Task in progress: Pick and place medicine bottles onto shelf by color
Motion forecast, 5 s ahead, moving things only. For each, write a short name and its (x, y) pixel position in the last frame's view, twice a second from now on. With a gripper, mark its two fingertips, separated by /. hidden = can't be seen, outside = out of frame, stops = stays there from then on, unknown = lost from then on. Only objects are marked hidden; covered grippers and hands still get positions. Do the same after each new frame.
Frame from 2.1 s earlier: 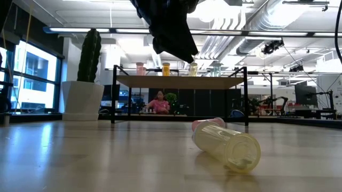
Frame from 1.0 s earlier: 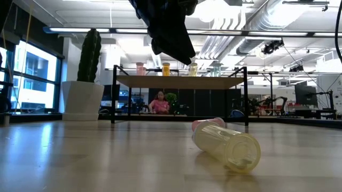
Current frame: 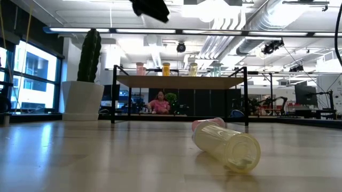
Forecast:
teal medicine bottle: hidden (278, 43) (242, 34) (230, 46) (223, 62) (222, 67) stops
robot's left gripper: (168, 22)/(169, 17) (153, 24)/(153, 20) (151, 23)/(150, 20) (150, 24)/(149, 21) (149, 25)/(148, 21) (149, 25)/(148, 21) (149, 25)/(148, 21) (148, 25)/(148, 22) (148, 25)/(148, 22) (144, 28)/(144, 23) (140, 35)/(141, 29)
robot's right gripper: outside (275, 30)/(276, 32) (240, 25)/(242, 26) (229, 39)/(231, 40) (223, 55)/(224, 56) (221, 61)/(222, 62) (220, 61)/(221, 62) (220, 62)/(222, 62) (218, 58)/(220, 58) (216, 39)/(219, 41) (235, 23)/(236, 28)

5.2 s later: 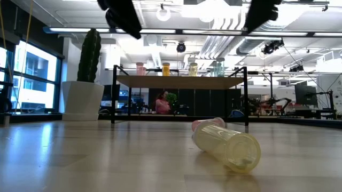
pink medicine bottle: (208, 126) (208, 126) (208, 126) (208, 126) (208, 126) (208, 126) (209, 126) (212, 123) (229, 98) (243, 64) (249, 36)
robot's left gripper: (140, 38)/(140, 32) (157, 47)/(159, 40) (185, 70)/(188, 63) (199, 100)/(205, 98) (199, 99)/(206, 97) (202, 119)/(209, 119) (200, 132)/(206, 133) (202, 131)/(204, 132) (224, 105)/(227, 104) (241, 69)/(244, 66) (247, 44)/(249, 41)
robot's right gripper: (245, 27)/(247, 33) (268, 50)/(272, 54) (265, 66)/(269, 68) (260, 64)/(265, 66) (259, 63)/(264, 65) (257, 62)/(262, 65) (256, 61)/(262, 64) (256, 61)/(262, 64) (243, 47)/(244, 52) (249, 31)/(245, 38) (262, 9)/(255, 18)

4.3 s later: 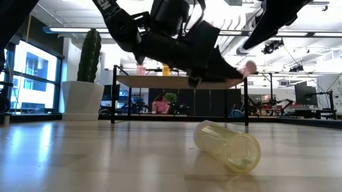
pink medicine bottle: (241, 75) (247, 47) (250, 27) (249, 22) (249, 20) (249, 19) (250, 22) (246, 30) (242, 38) (235, 44) (232, 46)
robot's left gripper: (237, 79)/(240, 77) (245, 54)/(248, 52) (247, 33)/(250, 30) (247, 29)/(250, 25) (247, 24)/(250, 20) (246, 25)/(249, 21) (246, 38)/(251, 28) (237, 50)/(240, 40) (232, 51)/(234, 41) (234, 50)/(235, 39) (231, 56)/(233, 47)
robot's right gripper: (248, 43)/(244, 49) (258, 10)/(251, 20) (262, 9)/(255, 18) (256, 7)/(250, 17) (253, 10)/(248, 19) (252, 12)/(249, 17) (259, 16)/(256, 22) (266, 22)/(263, 28) (256, 31)/(253, 37) (235, 38)/(234, 44) (234, 39)/(233, 45)

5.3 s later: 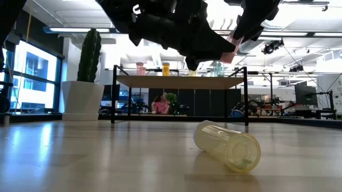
pink medicine bottle: (231, 47) (232, 32) (234, 18) (234, 4) hidden (231, 0) (230, 0) (230, 0) (231, 0) (229, 10) (226, 22)
robot's left gripper: (232, 54)/(233, 49) (231, 54)/(232, 50) (233, 46)/(234, 42) outside outside outside outside outside outside (234, 23)/(238, 15) (210, 42)/(211, 36)
robot's right gripper: (234, 39)/(233, 45) (232, 38)/(230, 46) (229, 3)/(224, 16) outside outside outside outside outside outside outside (237, 21)/(237, 25)

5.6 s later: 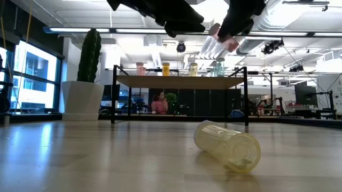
pink medicine bottle: (223, 37) (217, 32) (212, 29) (211, 28) (211, 28) (211, 27) (210, 29) (197, 39) (163, 46) (145, 49) (136, 52)
robot's left gripper: (203, 29)/(202, 21) (205, 25)/(204, 17) (205, 27)/(204, 19) (205, 23)/(205, 16) (206, 21)/(206, 16) (206, 21)/(206, 16) (205, 22)/(205, 17) (198, 32)/(198, 28) (159, 42)/(160, 40) (139, 46)/(141, 44) (134, 49)/(136, 47)
robot's right gripper: (219, 38)/(219, 42) (211, 31)/(211, 35) (206, 25)/(206, 30) (206, 25)/(206, 30) (206, 25)/(206, 30) (207, 25)/(206, 30) (210, 16)/(210, 28) outside/(219, 5) outside/(223, 4) outside/(223, 9) outside/(223, 9)

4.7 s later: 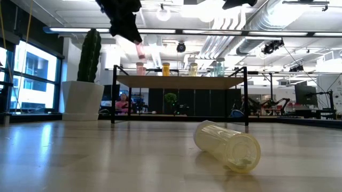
pink medicine bottle: (139, 49) (134, 53) (136, 60) (137, 66) stops
robot's left gripper: (139, 43)/(140, 42) (133, 48)/(135, 46) (135, 53)/(137, 51) (136, 60)/(139, 59) (136, 62)/(138, 61) (136, 62)/(138, 61) (135, 63)/(138, 61) (139, 51)/(142, 49) (135, 33)/(138, 29) (142, 37)/(144, 30) (152, 28)/(152, 17)
robot's right gripper: outside/(223, 9) outside/(223, 9) outside/(223, 9) outside/(223, 9) (223, 0)/(223, 10) (223, 0)/(223, 10) (223, 1)/(224, 10) (224, 2)/(225, 11) (236, 27)/(238, 35) (272, 53)/(278, 62) (320, 58)/(329, 71)

